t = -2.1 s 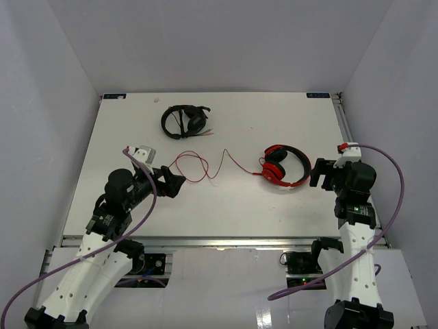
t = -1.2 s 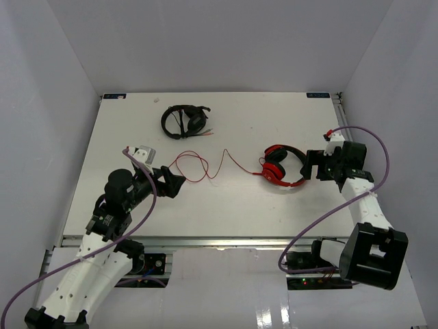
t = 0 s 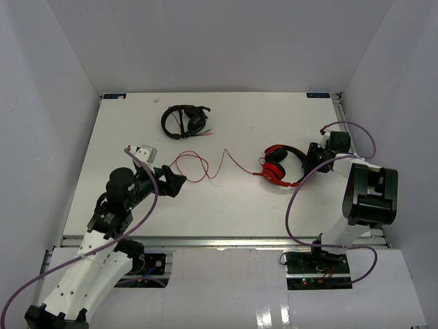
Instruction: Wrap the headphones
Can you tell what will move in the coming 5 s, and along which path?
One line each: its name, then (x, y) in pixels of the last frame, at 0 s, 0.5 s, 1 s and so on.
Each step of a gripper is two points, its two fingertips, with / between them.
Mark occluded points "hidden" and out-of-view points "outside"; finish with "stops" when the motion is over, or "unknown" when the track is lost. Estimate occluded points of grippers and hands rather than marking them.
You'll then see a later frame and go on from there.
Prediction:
red headphones with cable: (283, 166) (282, 168) (278, 182) (279, 187) (279, 188) (279, 190) (278, 194) (271, 205) (263, 197) (254, 178) (246, 160)
robot's left gripper: (166, 170)/(185, 176) (173, 173)/(190, 180) (193, 186)/(205, 197) (208, 187)/(219, 204) (207, 175)/(218, 191) (212, 176)/(213, 177) (217, 181)/(217, 181) (215, 157)/(215, 157) (222, 127)/(222, 127) (227, 135)/(227, 135) (232, 147)/(232, 147)
robot's right gripper: (302, 166)/(311, 167) (305, 171)/(306, 171) (299, 165)/(300, 165) (296, 164)/(297, 162) (297, 162)/(298, 161) (295, 164)/(297, 163) (294, 166)/(295, 165) (278, 180)/(278, 178) (279, 173)/(280, 172) (277, 156)/(278, 155) (269, 146)/(270, 146)

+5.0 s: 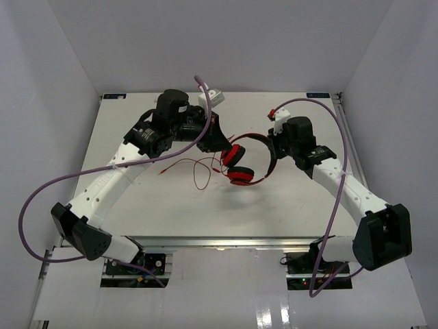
red headphones with cable: (246, 160) (245, 162) (261, 160) (276, 172) (270, 187) (266, 197) (263, 206) (263, 209) (261, 206) (255, 180) (248, 149)
robot's left gripper: (232, 147)/(232, 147) (230, 138)/(230, 138) (211, 134)/(211, 134) (185, 94)/(185, 94) (186, 68)/(186, 68) (196, 70)/(196, 70) (199, 76)/(199, 76) (195, 99)/(195, 99) (186, 130)/(186, 130) (197, 154)/(197, 154) (209, 157)/(209, 157)
robot's right gripper: (269, 146)/(270, 146) (269, 149)/(270, 148) (285, 142)/(286, 141) (301, 154)/(302, 154) (288, 168)/(289, 167) (275, 174)/(276, 173) (271, 179)/(271, 177) (269, 182)/(269, 181) (267, 175)/(267, 173) (268, 159)/(269, 158) (271, 139)/(273, 139)

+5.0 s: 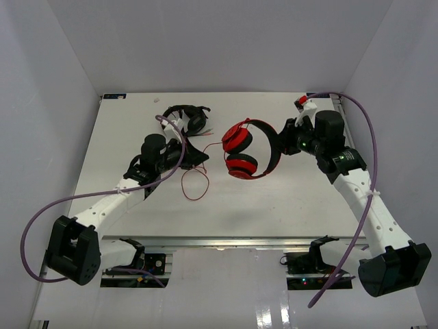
red headphones with cable: (248, 149) (255, 125) (263, 135) (264, 135) (265, 144) (262, 155) (254, 161) (249, 167) (248, 167) (247, 169) (245, 174)
robot's left gripper: (208, 156)/(208, 156) (228, 170)/(228, 170) (239, 186)/(239, 186) (260, 195)/(260, 195) (259, 182)/(259, 182) (252, 173)/(252, 173) (242, 167)/(242, 167) (233, 161)/(233, 161) (228, 156)/(228, 156) (223, 153)/(225, 155) (217, 147)/(223, 152)
robot's right gripper: (271, 140)/(272, 140) (281, 127)/(282, 128) (290, 138)/(291, 138) (291, 136)/(293, 137) (293, 144)/(294, 144) (286, 149)/(288, 149) (280, 151)/(281, 150) (272, 154)/(273, 154) (270, 155)/(271, 154) (269, 156)/(270, 155) (267, 160)/(268, 159)

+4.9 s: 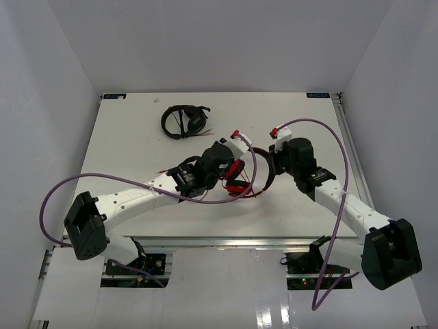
red headphones with cable: (246, 173) (244, 176) (242, 186) (243, 183) (245, 179) (249, 178) (248, 177) (249, 179) (250, 181) (248, 159) (251, 142)
robot's left gripper: (218, 149)/(223, 154) (207, 140)/(215, 145) (207, 155)/(216, 160) (213, 164)/(221, 168) (213, 171)/(221, 174) (211, 175)/(220, 180) (212, 182)/(222, 193) (196, 169)/(208, 183) (200, 177)/(202, 179) (208, 188)/(208, 188) (234, 199)/(234, 199)
robot's right gripper: (268, 160)/(269, 159) (264, 160)/(265, 159) (260, 168)/(261, 167) (259, 163)/(260, 163) (263, 161)/(264, 160) (266, 159)/(267, 158) (267, 158)/(268, 157) (266, 160)/(267, 159) (265, 160)/(266, 159) (264, 147)/(265, 147) (277, 134)/(278, 135)

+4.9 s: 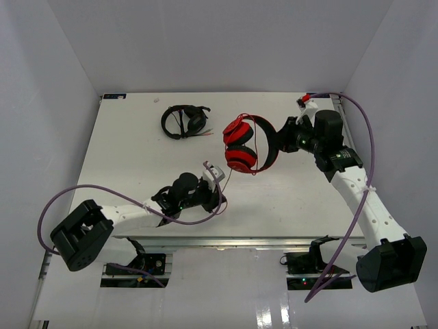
red headphones with cable: (248, 144) (260, 137) (264, 136) (260, 155) (257, 160) (255, 164) (254, 167) (253, 169) (245, 151) (245, 149) (250, 153)
robot's left gripper: (226, 199)/(226, 199) (238, 196)/(238, 196) (257, 196)/(257, 196) (244, 179)/(245, 180) (237, 169)/(239, 172) (209, 178)/(224, 191) (217, 190)/(229, 202) (223, 197)/(223, 197) (232, 211)/(232, 211) (243, 213)/(243, 213) (270, 210)/(270, 210)
robot's right gripper: (269, 138)/(270, 138) (288, 138)/(289, 138) (292, 137)/(294, 138) (288, 146)/(290, 146) (281, 151)/(283, 150) (279, 149)/(280, 148) (277, 152)/(279, 151) (276, 153)/(278, 152) (271, 140)/(272, 140) (270, 140)/(272, 140) (277, 141)/(278, 141)

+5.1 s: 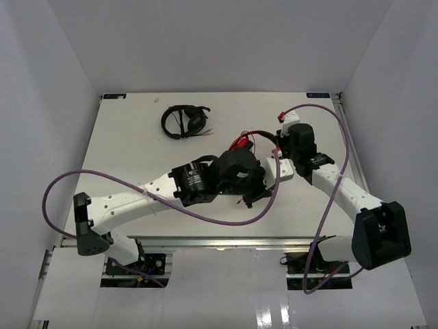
red headphones with cable: (251, 154) (249, 178) (249, 187) (247, 173) (244, 152) (243, 154) (242, 155) (242, 147) (247, 142) stops
robot's left gripper: (272, 193)/(272, 193) (246, 152)/(246, 152) (206, 135)/(206, 135) (214, 165)/(214, 165) (232, 169)/(232, 169) (233, 175)/(233, 175) (233, 177)/(233, 177) (236, 184)/(237, 184) (234, 193)/(237, 194) (217, 177)/(224, 182) (194, 171)/(211, 183)
robot's right gripper: (277, 146)/(279, 146) (269, 158)/(270, 157) (265, 162)/(266, 161) (262, 155)/(262, 154) (261, 147)/(262, 147) (263, 154)/(264, 155) (265, 155)/(266, 156) (264, 154)/(265, 154) (271, 144)/(273, 144) (263, 139)/(282, 141) (273, 144)/(293, 137)

